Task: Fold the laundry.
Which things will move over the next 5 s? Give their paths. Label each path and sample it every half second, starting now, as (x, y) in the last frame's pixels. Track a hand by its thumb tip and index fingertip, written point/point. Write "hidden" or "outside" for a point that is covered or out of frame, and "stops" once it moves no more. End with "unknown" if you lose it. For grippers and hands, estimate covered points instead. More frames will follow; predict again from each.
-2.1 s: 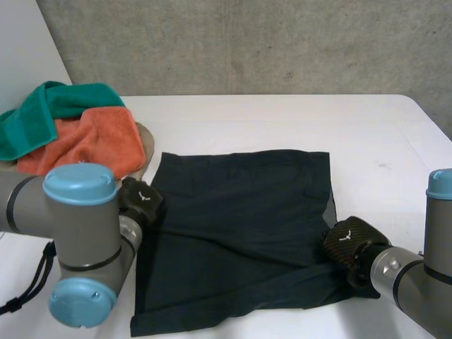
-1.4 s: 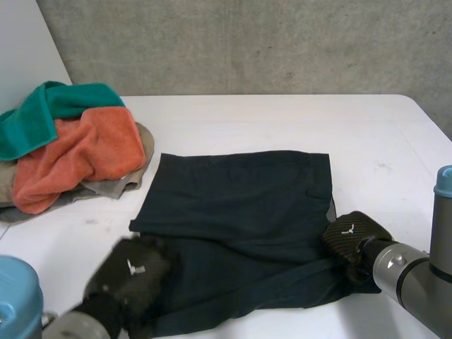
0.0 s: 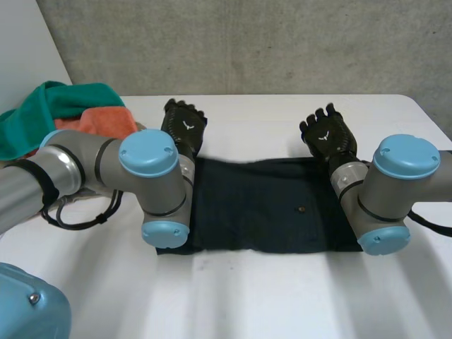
black shorts: (260, 206) (256, 207) (251, 208) (248, 213) (247, 225) (242, 227) (236, 227) (230, 227) (312, 183) (395, 139) (414, 135)
left robot hand: (196, 147)/(204, 119) (177, 167)/(187, 122) (158, 187)/(170, 124) (164, 210)/(179, 141) (206, 239)/(225, 182) (214, 235)/(237, 176) (214, 223)/(242, 157) (214, 210)/(246, 138) (235, 199)/(272, 123) (257, 188)/(298, 108) (219, 164)/(251, 88)
right robot hand: (316, 155)/(303, 126) (275, 196)/(262, 169) (235, 236)/(220, 211) (227, 251)/(209, 220) (269, 228)/(244, 179) (276, 230)/(254, 179) (274, 237)/(258, 191) (272, 244)/(261, 202) (348, 199)/(345, 166) (424, 154)/(430, 131) (410, 151)/(406, 114)

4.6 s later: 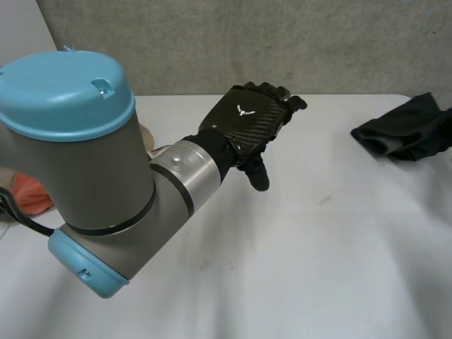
black shorts: (411, 130) (415, 136) (419, 143) stops
green towel: (53, 115) (53, 115) (53, 115) (56, 111) (69, 114) (83, 127) (81, 107) (169, 118) (258, 191) (277, 230) (277, 230)
orange towel: (79, 154) (79, 154) (79, 154) (87, 144) (103, 139) (113, 154) (112, 153) (107, 151) (105, 150) (105, 150) (61, 113)
left robot hand: (261, 186)/(303, 105) (209, 158)/(238, 83) (157, 131)/(173, 61) (69, 114)/(81, 76) (121, 62)/(125, 33) (138, 81)/(137, 34) (70, 87)/(76, 53) (189, 69)/(199, 41) (237, 106)/(251, 49) (172, 141)/(186, 96) outside
right robot hand: (439, 145)/(446, 124) (402, 152)/(396, 112) (365, 160)/(345, 100) (355, 221)/(317, 164) (364, 223)/(330, 164) (371, 218)/(342, 156) (371, 222)/(342, 160) (381, 212)/(357, 148) (376, 209)/(351, 143) (348, 231)/(317, 166) (337, 241)/(303, 177)

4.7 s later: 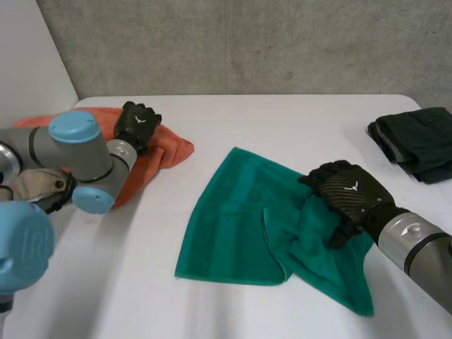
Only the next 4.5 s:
orange towel: (105, 150) (32, 88) (36, 102) (41, 116) (42, 121) stops
left robot hand: (144, 149)/(157, 123) outside outside (202, 285)/(232, 231) (208, 275)/(235, 226) (210, 249)/(231, 209) (200, 225)/(223, 181) (199, 227)/(223, 183) (201, 234)/(224, 193) (203, 242)/(226, 203)
right robot hand: (334, 244)/(301, 179) (339, 239)/(305, 175) (343, 250)/(305, 187) (348, 261)/(304, 198) (350, 266)/(304, 203) (350, 266)/(304, 203) (353, 258)/(308, 194) (354, 258)/(309, 192) stops

